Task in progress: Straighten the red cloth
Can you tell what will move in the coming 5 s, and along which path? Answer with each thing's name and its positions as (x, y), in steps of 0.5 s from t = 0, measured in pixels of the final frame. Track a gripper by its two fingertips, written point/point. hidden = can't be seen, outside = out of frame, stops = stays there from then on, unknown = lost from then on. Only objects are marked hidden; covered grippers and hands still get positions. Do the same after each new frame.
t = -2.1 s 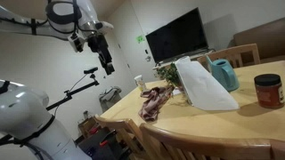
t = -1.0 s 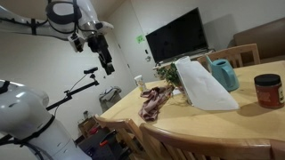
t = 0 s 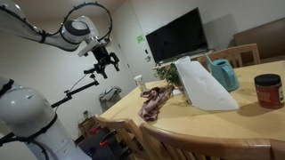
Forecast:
gripper: (119, 71)/(107, 78) (125, 68)/(113, 76) (126, 68)/(115, 76) (130, 78)/(121, 85) (128, 90)/(125, 92) (126, 92)/(126, 92) (126, 94)/(125, 94) (127, 100)/(127, 100) (132, 103)/(132, 103) (133, 104)/(133, 105) (137, 111)/(137, 111)

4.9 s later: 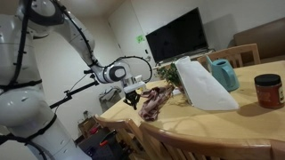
red cloth: (154, 101) (154, 101) (155, 101) (155, 101) (154, 101) (153, 101) (151, 102) (149, 102) stops
gripper: (136, 109)/(136, 109) (139, 114)/(139, 114) (142, 111)/(142, 111) (143, 112)/(143, 112) (143, 114)/(143, 114) (140, 114)/(140, 114) (137, 114)/(137, 114) (133, 114)/(133, 114) stops

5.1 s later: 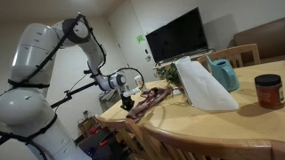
gripper: (131, 114)/(131, 114) (129, 116)/(129, 116) (127, 117)/(127, 117) (126, 117)/(126, 118) (126, 117)/(125, 118) (133, 110)/(127, 112) (138, 101)/(129, 106) (139, 102)/(131, 107) (138, 103)/(133, 106) (137, 104)/(136, 104) (139, 105)/(135, 107)

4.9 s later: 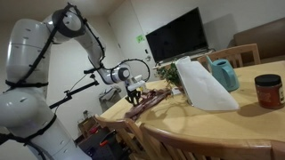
gripper: (138, 104)/(135, 106) (140, 108)/(131, 113) (140, 105)/(131, 110) (142, 99)/(134, 104) (145, 98)/(139, 103) (146, 96)/(140, 101) (146, 98)/(141, 102) (145, 100)/(143, 102) (142, 100)/(142, 100) (139, 97)/(139, 97) (138, 96)/(138, 96)

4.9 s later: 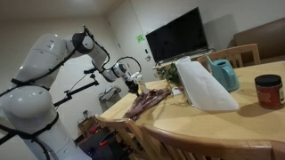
gripper: (139, 95)/(138, 96) (136, 98)/(135, 98) (134, 99)/(134, 99) (132, 100)/(132, 100) (132, 99)/(131, 100) (134, 95)/(130, 98) (134, 92)/(128, 97) (134, 95)/(127, 100) (133, 101)/(124, 107) (135, 102)/(125, 108) (138, 106)/(127, 112)

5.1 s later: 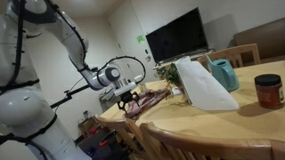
gripper: (139, 106)/(127, 113) (139, 108)/(128, 114) (142, 108)/(131, 114) (144, 110)/(133, 117) (145, 113)/(134, 119) (143, 114)/(137, 117) (141, 115)/(140, 115) (140, 115)/(139, 115) (139, 112)/(139, 112) (141, 111)/(136, 114) (140, 114)/(137, 116)

